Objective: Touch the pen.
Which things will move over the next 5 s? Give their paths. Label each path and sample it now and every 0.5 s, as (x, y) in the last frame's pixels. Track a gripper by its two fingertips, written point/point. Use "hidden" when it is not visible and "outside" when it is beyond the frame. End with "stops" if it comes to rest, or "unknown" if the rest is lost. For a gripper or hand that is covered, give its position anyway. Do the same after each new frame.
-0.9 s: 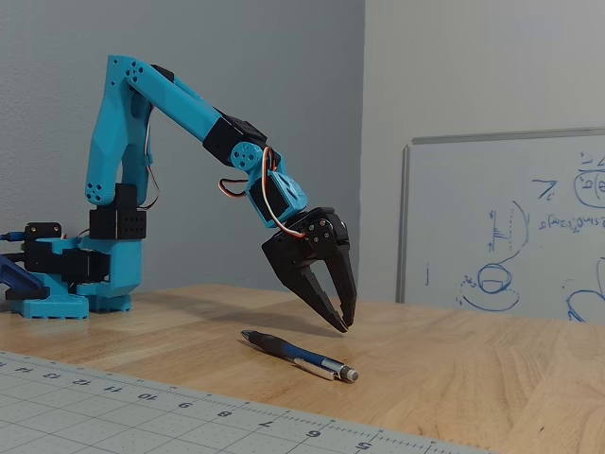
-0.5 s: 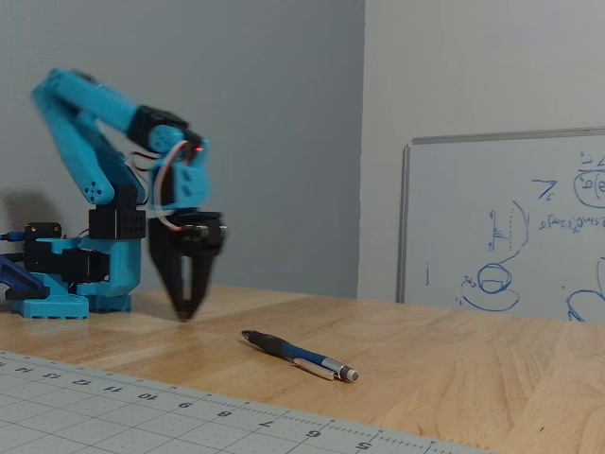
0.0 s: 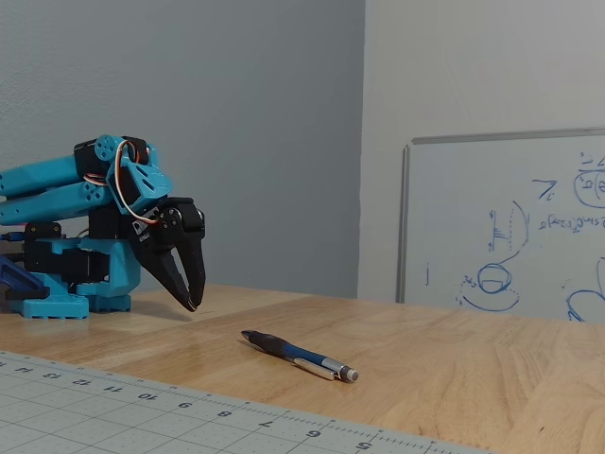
black gripper: (193, 310)/(197, 305) (227, 287)/(231, 281) (292, 140)/(290, 133) (320, 80)/(314, 74) (367, 181)/(367, 173) (310, 260)/(314, 255) (293, 302)/(299, 298) (275, 319)/(280, 316) (270, 329)/(275, 326) (279, 328)/(284, 325) (280, 335)/(285, 332)

